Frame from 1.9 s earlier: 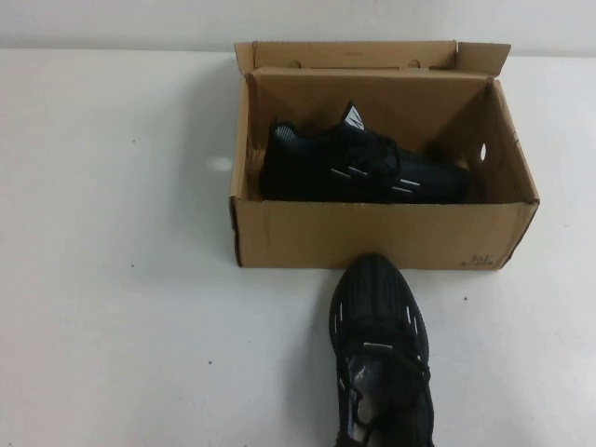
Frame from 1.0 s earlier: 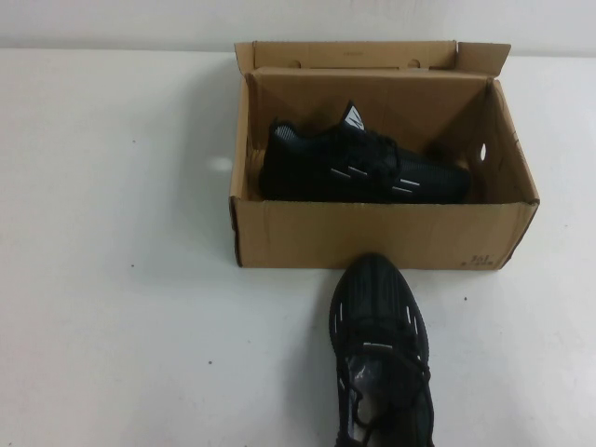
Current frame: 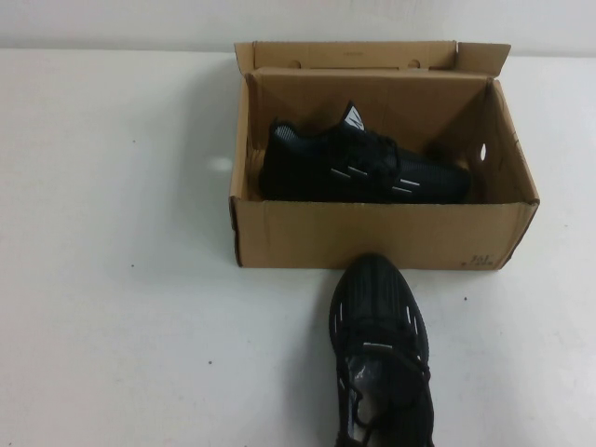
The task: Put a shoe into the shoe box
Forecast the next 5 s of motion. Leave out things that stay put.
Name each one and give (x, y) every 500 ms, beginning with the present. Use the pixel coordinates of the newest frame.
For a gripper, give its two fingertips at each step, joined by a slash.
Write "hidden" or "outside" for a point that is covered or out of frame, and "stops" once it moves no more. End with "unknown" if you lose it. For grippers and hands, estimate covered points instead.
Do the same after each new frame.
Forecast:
black sneaker with white stripes: (382, 359) (382, 359) (382, 359) (382, 359) (382, 359) (382, 359) (382, 359) (382, 359) (382, 359) (383, 360) (365, 374)
robot's left gripper: outside outside outside outside outside outside outside (4, 246)/(4, 246) (7, 247)/(8, 247) (13, 248)/(13, 248) (25, 265)/(25, 265)
robot's right gripper: outside outside outside outside outside (546, 257)/(546, 257) (552, 243)/(557, 242) (394, 357)/(419, 347) (323, 389)/(364, 381) (337, 407)/(349, 404) (346, 394)/(347, 394)

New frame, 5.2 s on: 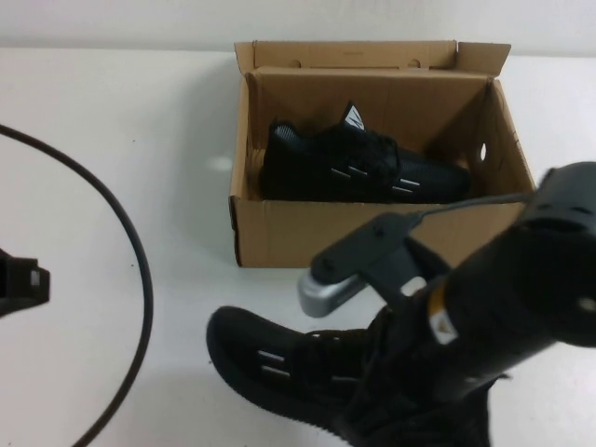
black sneaker with white stripes: (352, 382) (445, 287) (406, 257) (388, 244) (372, 239) (356, 235) (356, 235) (356, 222) (350, 193) (353, 198) (354, 191)
robot's left gripper: (49, 286)/(49, 286) (174, 284)/(175, 284) (201, 207)/(201, 207) (195, 216)/(209, 198) (239, 240)/(269, 191) (253, 218)/(259, 208) (253, 222)/(259, 214) (247, 185)/(253, 177) (241, 163)/(247, 157) (244, 165)/(250, 160) (246, 159)/(252, 154)
robot's right gripper: (371, 399)/(373, 398) (447, 275)/(448, 274) (452, 251)/(453, 250) (447, 250)/(447, 249) (414, 231)/(414, 230) (405, 239)/(406, 237) (394, 271)/(401, 244) (386, 228)/(440, 174) (406, 150)/(475, 173) (308, 168)/(375, 194) (316, 159)/(341, 170)

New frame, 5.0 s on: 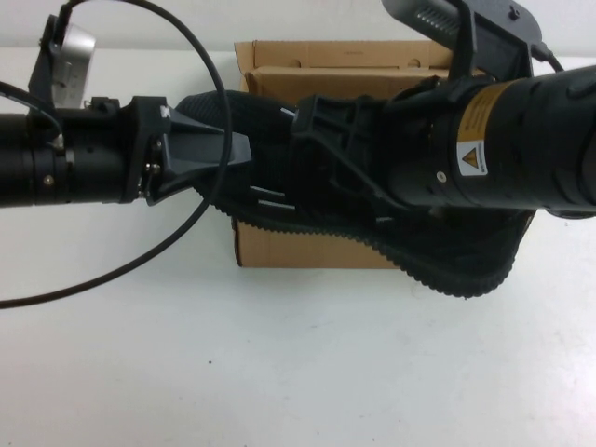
black sneaker with white stripes: (354, 191) (352, 200) (412, 195) (461, 175) (439, 155) (407, 169) (376, 183) (363, 190) (362, 192) (364, 193) (366, 196)
robot's left gripper: (246, 159)/(252, 154) (241, 182)/(271, 155) (232, 175)/(265, 149) (213, 229)/(216, 228) (122, 179)/(122, 179) (76, 174)/(76, 174) (77, 178)/(77, 178) stops
robot's right gripper: (316, 159)/(341, 170) (319, 167)/(321, 167) (381, 170)/(383, 171) (431, 130)/(433, 131) (409, 116)/(411, 116) (350, 106)/(351, 106) (343, 169)/(344, 170) (341, 200)/(342, 200) (343, 205)/(344, 206) (351, 198)/(352, 198) (362, 168)/(395, 171)

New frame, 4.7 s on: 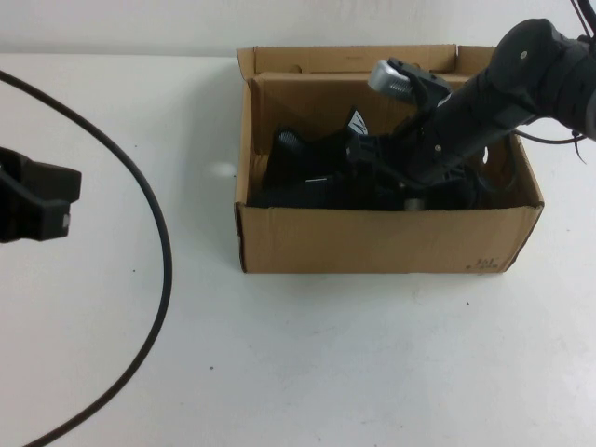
robot's left gripper: (77, 178)/(77, 178) (78, 181)/(78, 181) (73, 157)/(73, 157) (109, 174)/(109, 174) (66, 169)/(66, 169) (30, 252)/(30, 252) (30, 251)/(30, 251) outside outside outside outside
robot's right gripper: (349, 198)/(361, 202) (376, 126)/(412, 127) outside outside outside outside outside outside stops

